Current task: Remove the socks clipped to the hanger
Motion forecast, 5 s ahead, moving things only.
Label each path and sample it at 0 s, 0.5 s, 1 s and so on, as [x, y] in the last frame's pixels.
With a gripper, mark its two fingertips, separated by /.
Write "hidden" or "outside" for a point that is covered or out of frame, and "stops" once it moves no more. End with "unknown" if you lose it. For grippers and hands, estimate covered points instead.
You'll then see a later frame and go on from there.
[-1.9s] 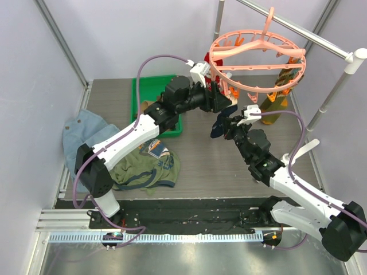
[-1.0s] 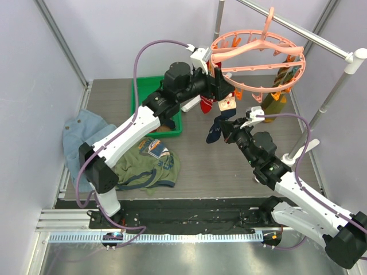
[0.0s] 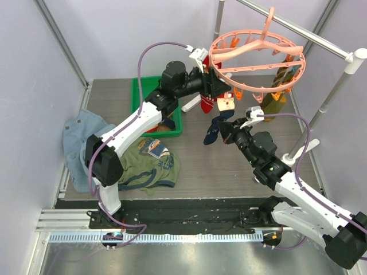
pink round clip hanger: [257, 60] [257, 59] [257, 59] [257, 60] [256, 60] [256, 60] [256, 60] [257, 60] [261, 59] [261, 60] [264, 63]
navy sock with Santa cuff: [220, 120] [212, 121] [192, 118] [173, 114] [159, 110] stops
red patterned Christmas sock: [207, 88] [208, 85] [208, 84] [208, 82] [208, 84] [209, 80] [210, 78] [213, 77] [212, 82] [208, 92] [215, 97]
red patterned Christmas sock: [214, 78] [214, 78] [214, 78] [213, 78] [214, 77] [218, 74] [219, 72] [222, 72] [219, 76] hidden hidden
olive striped sock: [278, 98] [278, 97] [278, 97] [279, 96] [279, 98] [279, 102] [278, 106] [279, 107] [284, 101] [281, 97] [288, 92]
olive striped sock: [276, 87] [275, 86] [273, 86] [272, 86] [273, 89] [275, 92] [276, 96] [276, 97] [279, 91] [279, 87] [283, 85]
robot's left gripper: [223, 84]/[230, 87] [228, 81]/[229, 82] [203, 90]/[217, 94] [145, 104]/[166, 108] [126, 122]/[148, 126] [123, 121]/[146, 125] [125, 122]/[148, 125] [143, 108]/[165, 112] [165, 86]/[184, 90] [192, 76]/[206, 82] [207, 81]/[207, 81]
robot's right gripper: [219, 122]/[219, 122] [219, 123]/[219, 123] [212, 125]/[212, 125] [178, 107]/[178, 107] [151, 90]/[160, 89] [169, 94]/[183, 92] [188, 93]/[201, 91] [206, 89]/[220, 88] [224, 92]/[239, 91] [227, 94]/[240, 95] [228, 95]/[242, 96]

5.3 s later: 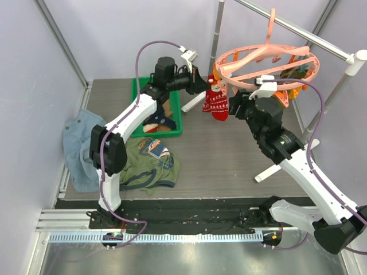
red patterned Christmas sock: [218, 99] [214, 103] [213, 109] [216, 113] [219, 114] [219, 114] [217, 112] [216, 114] [216, 113] [215, 113] [216, 116]
red patterned Christmas sock: [210, 95] [214, 88] [213, 89] [213, 88] [212, 87] [211, 87] [213, 95] [213, 87] [209, 90] [214, 87] [212, 90]
olive striped sock: [291, 89] [286, 85] [280, 84] [277, 87] stops
olive striped sock: [285, 84] [277, 78] [269, 77] stops
robot's left gripper: [210, 86]/[210, 86] [215, 92]/[215, 92] [220, 96]/[220, 97] [224, 97]/[224, 97] [221, 95]/[226, 97] [212, 85]/[223, 86] [211, 70]/[223, 71] [212, 80]/[224, 83] [211, 74]/[223, 77] [217, 74]/[223, 75] [221, 74]/[221, 74]
robot's right gripper: [231, 98]/[245, 99] [230, 105]/[247, 105] [221, 111]/[236, 109] [214, 109]/[229, 108] [224, 106]/[224, 106] [222, 107]/[222, 107] [219, 109]/[219, 109] [218, 108]/[218, 108] [218, 106]/[218, 106] [217, 106]/[217, 106] [217, 112]/[217, 112]

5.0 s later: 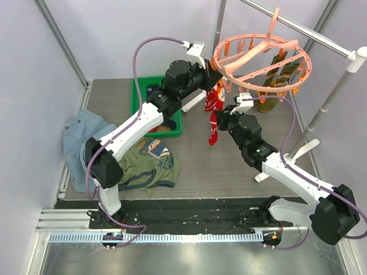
red patterned Christmas sock: [216, 116] [196, 123] [176, 125] [161, 119] [160, 115] stops
red patterned Christmas sock: [212, 90] [211, 89] [210, 89] [208, 92] [209, 92] [210, 92] [213, 93] [217, 93] [216, 91] [212, 94] [209, 97]
olive striped sock: [277, 87] [276, 87] [276, 88] [274, 89] [273, 90] stops
olive striped sock: [270, 79] [267, 79] [264, 80] [262, 82] stops
robot's left gripper: [221, 74]/[221, 74] [222, 77]/[222, 77] [219, 78]/[220, 78] [220, 77]/[221, 78] [222, 76]/[222, 76] [223, 75]/[223, 75] [223, 74]/[224, 74] [225, 73]/[225, 74] [225, 73]/[226, 73] [226, 74]/[226, 74] [218, 77]/[228, 78]
robot's right gripper: [217, 111]/[217, 111] [199, 126]/[199, 126] [176, 119]/[176, 119] [155, 98]/[155, 98] [151, 104]/[161, 103] [166, 106]/[177, 103] [180, 119]/[192, 117] [194, 104]/[211, 105] [201, 92]/[219, 95] [208, 90]/[209, 90] [209, 93]/[209, 93]

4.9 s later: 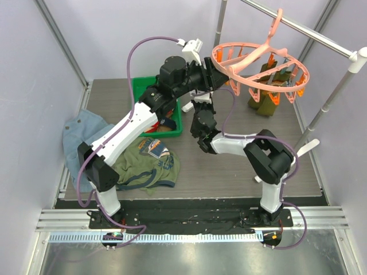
red patterned Christmas sock: [209, 96] [207, 103] [208, 108] [211, 112] [212, 111] [212, 111] [211, 114] [208, 124] [187, 116] [165, 105] [158, 108]
olive striped sock: [272, 94] [273, 87] [275, 88] [273, 87] [273, 86] [273, 86] [272, 85] [272, 85] [274, 87] [276, 91] [277, 105]
olive striped sock: [260, 85] [264, 79] [264, 79] [262, 78] [262, 77] [262, 77] [261, 76] [261, 77] [263, 78] [266, 81] [273, 92]
robot's left gripper: [220, 77]/[228, 77] [203, 75]/[215, 75] [195, 68]/[208, 69] [204, 74]/[215, 75] [211, 74]/[221, 75] [216, 75]/[220, 76] [218, 75]/[219, 75] [212, 75]/[222, 76] [169, 78]/[191, 79] [130, 109]/[153, 111] [115, 116]/[139, 116]
robot's right gripper: [209, 93]/[209, 93] [205, 98]/[205, 98] [205, 104]/[205, 104] [208, 109]/[208, 109] [208, 109]/[208, 109] [208, 109]/[208, 109] [208, 113]/[208, 113] [208, 119]/[208, 119] [195, 111]/[195, 111] [164, 92]/[164, 92] [154, 101]/[165, 99]

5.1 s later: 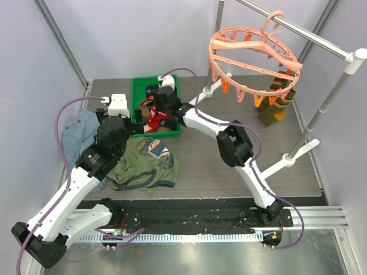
pink round clip hanger: [255, 60] [257, 58] [257, 60] [258, 61] [254, 54] [252, 54] [249, 54] [251, 54] stops
olive striped sock: [278, 107] [278, 109] [279, 109] [281, 104] [281, 98] [278, 100] [271, 104] [272, 105] hidden hidden [271, 113]
olive striped sock: [274, 95] [277, 98] [278, 97] [279, 93] [276, 86] [274, 85] hidden [272, 96] [273, 100] [273, 104] [273, 106]
robot's left gripper: [114, 116]/[138, 116] [115, 116]/[139, 116] [123, 117]/[147, 119] [145, 106]/[166, 112] [169, 99]/[188, 105] [189, 94]/[207, 101] [212, 80]/[229, 89] [223, 78]/[227, 80] [216, 68]/[221, 69] [208, 62]/[215, 64] [208, 60]/[215, 61]
robot's right gripper: [157, 103]/[168, 101] [178, 107]/[190, 104] [217, 123]/[231, 121] [235, 100]/[251, 100] [220, 85]/[235, 84] [214, 82]/[228, 81] [234, 77]/[248, 78] [240, 90]/[255, 90] [250, 102]/[267, 103] [251, 120]/[266, 123] [272, 115]/[287, 120]

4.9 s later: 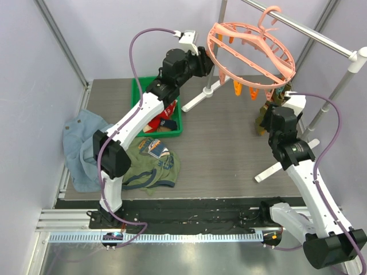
olive striped sock: [271, 113] [272, 113] [273, 113] [274, 112] [272, 113] [270, 116] [268, 120] [266, 122] [260, 124] [256, 124] [254, 125]
robot's left gripper: [208, 60]/[215, 60] [208, 60]/[215, 61] [206, 57]/[214, 58] [207, 57]/[215, 58] [206, 55]/[214, 55] [206, 54]/[214, 55] [196, 64]/[211, 65] [175, 83]/[192, 83] [205, 116]/[220, 123] [233, 123]/[249, 133] [255, 124]/[262, 129]
robot's right gripper: [269, 116]/[284, 121] [277, 111]/[292, 116] [277, 111]/[295, 112] [283, 112]/[300, 112] [281, 113]/[296, 112] [280, 107]/[284, 106] [279, 102]/[279, 102] [279, 103]/[279, 103] [266, 111]/[266, 111] [265, 112]/[265, 112] [263, 111]/[263, 111]

